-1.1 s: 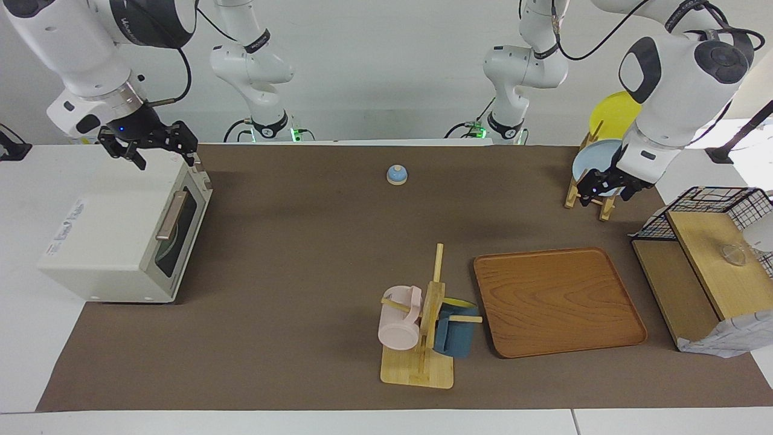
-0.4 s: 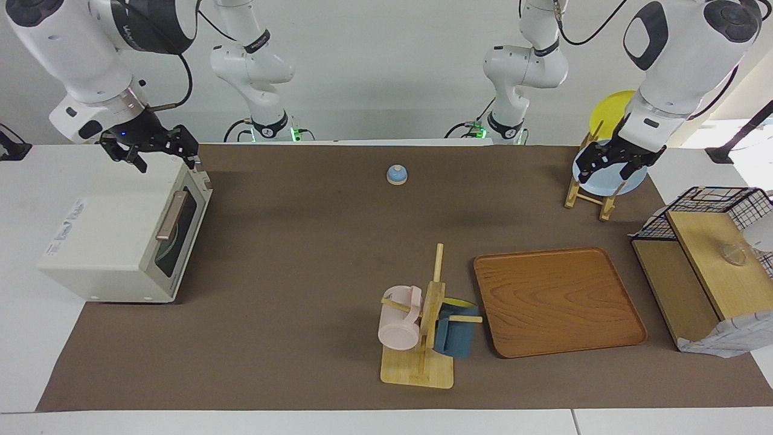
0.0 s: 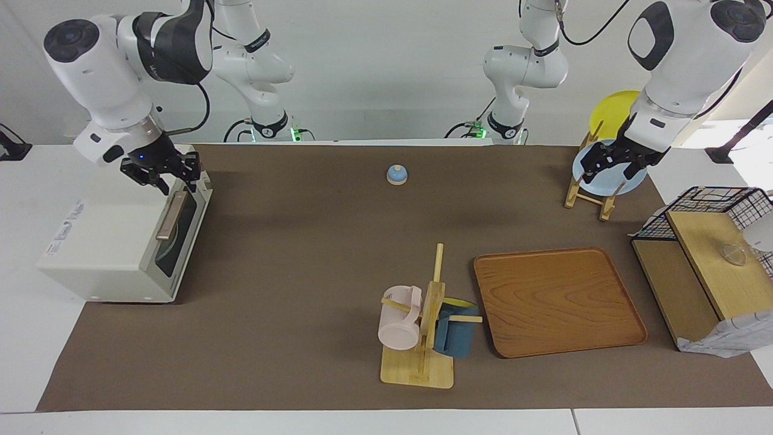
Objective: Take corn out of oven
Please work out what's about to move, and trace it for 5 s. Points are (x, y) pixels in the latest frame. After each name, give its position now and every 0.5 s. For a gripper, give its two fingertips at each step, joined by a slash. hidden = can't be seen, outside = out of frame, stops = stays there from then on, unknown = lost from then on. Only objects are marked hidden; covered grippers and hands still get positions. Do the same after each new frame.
oven door with glass window: (179, 232) (179, 232) (187, 239) (215, 248) stops
light green plate: hidden hidden (153, 238) (176, 239) (185, 242) (185, 242) (184, 243) (240, 240) (352, 229) (397, 237) (399, 238)
yellow corn cob: hidden hidden (147, 239) (171, 237) (188, 239) (188, 239) (189, 240) (236, 239) (330, 235) (392, 229) (400, 234)
robot's left gripper: (589, 180)/(628, 176) (590, 180)/(628, 175) (590, 180)/(628, 175) (590, 180)/(628, 175) (590, 180)/(628, 175) (590, 180)/(628, 175) (590, 180)/(628, 175) (590, 180)/(628, 175) (593, 180)/(630, 175) (599, 180)/(635, 174) (564, 198)/(595, 187)
robot's right gripper: (167, 192)/(193, 190) (175, 206)/(175, 206) (213, 224)/(214, 224) (236, 236)/(250, 236) (207, 230)/(230, 231) (209, 236)/(227, 236) (215, 238)/(218, 237) (258, 228)/(258, 228) (386, 226)/(387, 226) (430, 234)/(434, 234) (399, 235)/(416, 237)

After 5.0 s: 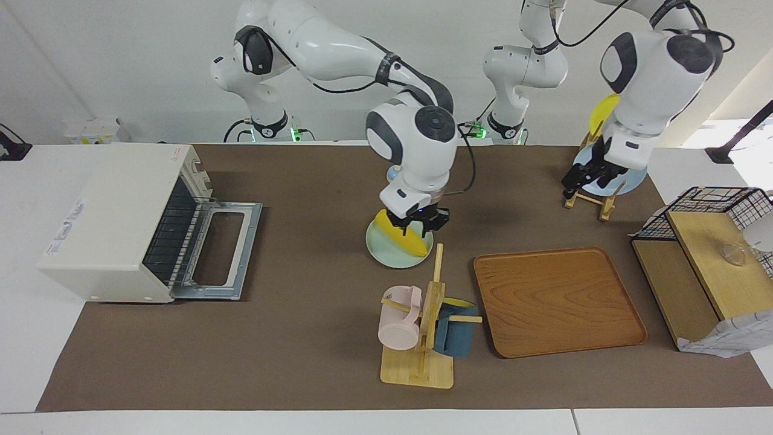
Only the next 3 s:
oven door with glass window: (219, 250) (219, 250) (219, 250) (217, 249) (204, 243) (182, 235) (179, 232)
yellow corn cob: (400, 234) (400, 234) (400, 235) (414, 241) (493, 261) (567, 286) (559, 294)
robot's left gripper: (573, 195)/(604, 185) (437, 229)/(464, 216) (386, 248)/(411, 234) (395, 245)/(411, 238) (493, 269)/(512, 263) (558, 288)/(582, 285) (569, 260)/(605, 255)
robot's right gripper: (409, 235)/(426, 236) (313, 251)/(314, 251) (259, 258)/(259, 258) (252, 258)/(253, 258) (232, 245)/(233, 245) (184, 214)/(186, 214) (162, 170)/(198, 167)

